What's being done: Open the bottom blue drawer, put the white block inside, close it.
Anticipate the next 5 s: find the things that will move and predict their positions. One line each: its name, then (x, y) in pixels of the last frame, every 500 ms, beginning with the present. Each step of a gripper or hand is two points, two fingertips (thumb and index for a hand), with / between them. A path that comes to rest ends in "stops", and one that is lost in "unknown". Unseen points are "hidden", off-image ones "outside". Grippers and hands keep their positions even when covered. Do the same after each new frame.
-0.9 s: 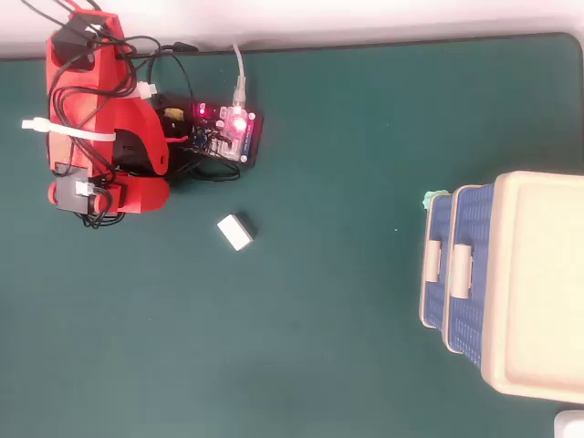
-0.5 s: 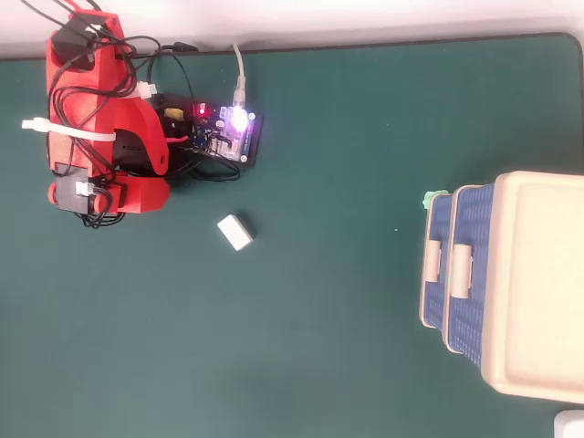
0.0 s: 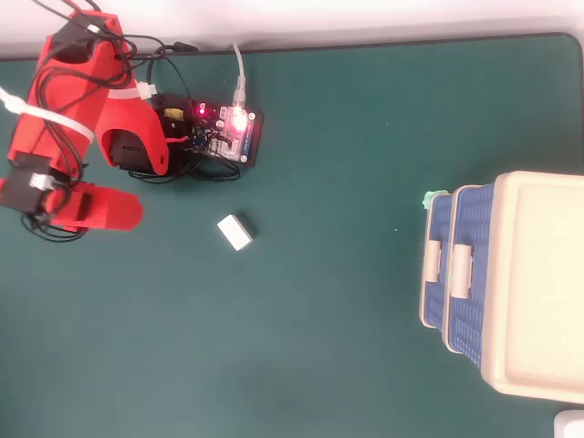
blue drawer with cream handle: (473, 266) (473, 266) (473, 266) (473, 266) (473, 266) (473, 266) (467, 265) (443, 264) (438, 264) stops
red robot gripper: (142, 212)/(137, 212) (264, 231)/(259, 231) (347, 245)/(341, 245) (388, 254)/(383, 255) (425, 256)/(416, 260) (443, 256)/(429, 262) (436, 268)/(425, 270) (394, 262)/(386, 262) (316, 246)/(307, 246) (243, 220)/(233, 223) (243, 218)/(217, 222)
human hand: outside outside outside outside (15, 420)/(53, 425) (6, 423)/(70, 409) (7, 426)/(63, 401) (0, 413)/(17, 404) outside outside outside

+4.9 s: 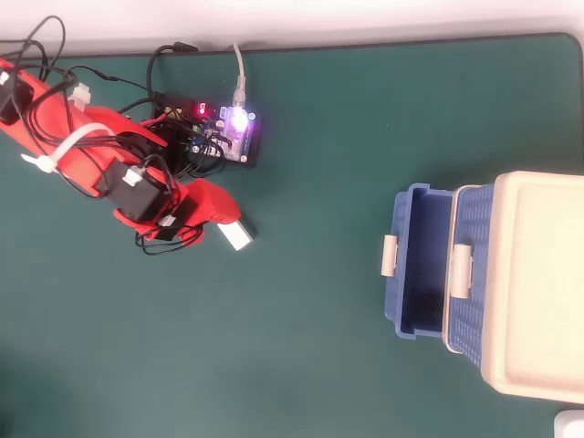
white block: (235, 232) (235, 232) (239, 254) (275, 274) (412, 278) (433, 264) hidden hidden hidden hidden hidden
blue drawer with cream handle: (433, 263) (433, 263) (433, 263) (433, 263) (433, 263) (433, 263) (433, 263) (434, 263) (465, 265) (473, 266) (473, 266)
red robot gripper: (239, 215)/(215, 219) (256, 226)/(225, 234) (255, 248)/(231, 255) (287, 269)/(268, 275) (426, 282)/(406, 280) (444, 264)/(417, 262) (387, 247)/(372, 247) (394, 254)/(384, 254) (433, 269)/(424, 267) (306, 309)/(296, 307) (191, 232)/(184, 232)

